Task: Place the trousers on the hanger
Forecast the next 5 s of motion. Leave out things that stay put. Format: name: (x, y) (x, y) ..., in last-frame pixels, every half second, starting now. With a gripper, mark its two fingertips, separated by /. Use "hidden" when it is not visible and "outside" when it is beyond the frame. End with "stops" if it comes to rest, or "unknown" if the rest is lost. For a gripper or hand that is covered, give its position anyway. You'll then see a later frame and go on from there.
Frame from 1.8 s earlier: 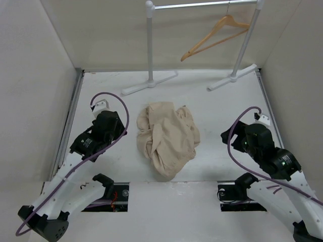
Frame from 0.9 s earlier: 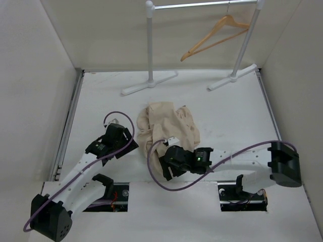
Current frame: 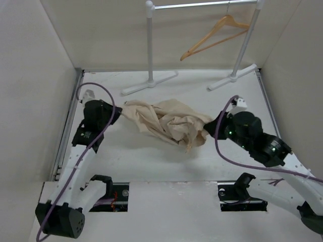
beige trousers: (169, 123) (183, 134) (196, 142) (169, 111) (176, 116) (181, 115) (182, 112) (181, 114) (171, 124) (174, 128) (175, 129)
robot's left gripper: (120, 109)/(121, 108) (68, 67)/(69, 66) (98, 115)/(99, 113) (63, 69)/(64, 68) (99, 84)/(102, 80) (154, 130)/(161, 128) (185, 148)/(197, 147) (193, 149)/(195, 149) (97, 118)/(98, 117) (73, 137)/(79, 129) (103, 126)/(114, 118)
robot's right gripper: (205, 125)/(205, 125) (245, 91)/(245, 91) (237, 107)/(237, 108) (187, 86)/(188, 86) (229, 67)/(229, 68) (229, 71)/(229, 72) (226, 72)/(227, 73) (227, 73)/(227, 74) (234, 79)/(235, 80) (249, 96)/(254, 107) (219, 118)/(220, 119)

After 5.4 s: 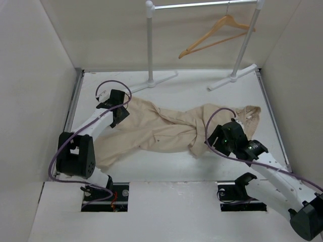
beige trousers: (175, 129) (175, 129) (170, 135) (170, 135) (170, 135) (172, 130) (165, 127) (157, 128) stops
robot's left gripper: (116, 123)/(124, 117) (114, 121)/(115, 120) (103, 110)/(107, 105) (122, 93)/(129, 88) (126, 97)/(132, 95) (123, 86)/(125, 85) (89, 81)/(91, 80) (89, 132)/(92, 124) (113, 117)/(122, 111) (121, 118)/(130, 115) (120, 115)/(121, 114)
robot's right gripper: (206, 142)/(215, 147) (203, 149)/(203, 149) (196, 165)/(206, 166) (202, 148)/(214, 152) (201, 142)/(212, 147) (199, 134)/(209, 140) (199, 123)/(209, 128) (211, 122)/(214, 124) (217, 116)/(225, 123) (222, 115)/(230, 123) (228, 112)/(236, 121)

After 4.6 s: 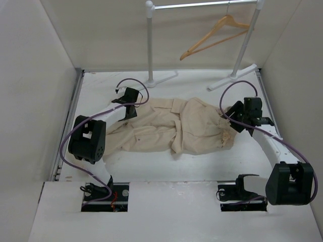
robot's left gripper: (122, 118)/(130, 116) (117, 108)/(119, 107) (80, 80)/(84, 76) (109, 105)/(119, 99) (98, 142)/(108, 133) (102, 148)/(110, 139) (96, 128)/(97, 127) (94, 121)/(97, 117) (92, 152)/(99, 142) (99, 160)/(103, 150) (98, 154)/(99, 150)
robot's right gripper: (223, 116)/(231, 124) (226, 108)/(234, 117) (226, 110)/(226, 110) (233, 97)/(233, 98) (237, 115)/(237, 115) (231, 134)/(236, 142) (240, 118)/(240, 118) (247, 133)/(247, 133) (241, 141)/(241, 141) (234, 138)/(234, 138) (231, 139)/(231, 139)

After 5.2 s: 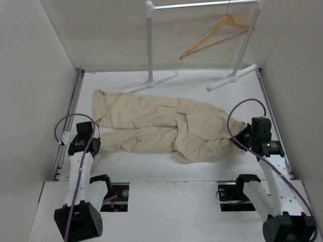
beige trousers: (163, 130) (158, 134) (155, 130) (155, 128) (155, 128) (157, 127) (158, 126) stops
robot's left gripper: (96, 147)/(96, 146) (66, 128)/(67, 126) (77, 111)/(78, 110) (75, 112)/(83, 105) (80, 155)/(85, 146) (79, 153)/(83, 145) (80, 150)/(81, 148) (66, 136)/(67, 134) (69, 152)/(70, 144) (83, 144)/(89, 138) (84, 144)/(86, 143)
robot's right gripper: (231, 139)/(231, 139) (232, 138)/(232, 138) (239, 136)/(239, 136) (245, 136)/(245, 136) (238, 128)/(238, 128) (237, 129)/(237, 129) (242, 129)/(242, 129) (259, 122)/(259, 122) (260, 121)/(260, 121) (259, 124)/(259, 124) (258, 124)/(258, 124)

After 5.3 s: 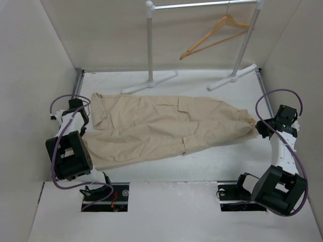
robot's left gripper: (74, 142)/(75, 140) (66, 127)/(74, 119) (95, 111)/(103, 106) (100, 114)/(108, 111) (97, 114)/(103, 111) (93, 114)/(94, 113) (72, 129)/(77, 121) (117, 107)/(123, 102) (182, 138)/(193, 138) (191, 145)/(197, 146) (193, 154)/(197, 155)
robot's right gripper: (257, 126)/(257, 126) (254, 134)/(256, 140) (260, 119)/(264, 133) (226, 137)/(227, 138) (216, 146)/(217, 147) (212, 144)/(217, 148) (211, 136)/(218, 141) (241, 104)/(245, 110) (241, 113)/(247, 120) (244, 113)/(244, 113) (249, 91)/(249, 91)

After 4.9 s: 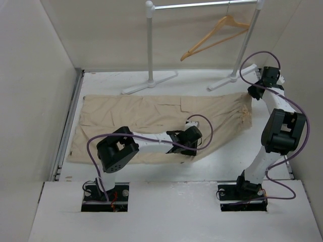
robot's left gripper: (192, 153)/(196, 154) (188, 151)/(198, 152) (193, 116)/(202, 116) (167, 122)/(176, 121) (142, 118)/(151, 114) (83, 150)/(88, 139) (81, 169)/(82, 159) (83, 170)/(82, 163) (83, 152)/(83, 150) (79, 148)/(79, 147) (70, 146)/(70, 144)
robot's right gripper: (251, 93)/(251, 93) (247, 90)/(252, 99) (244, 122)/(249, 129) (244, 131)/(244, 131) (251, 135)/(255, 145) (225, 132)/(226, 133) (211, 140)/(218, 145) (214, 140)/(221, 146) (239, 138)/(244, 146) (241, 139)/(243, 142) (248, 140)/(248, 140)

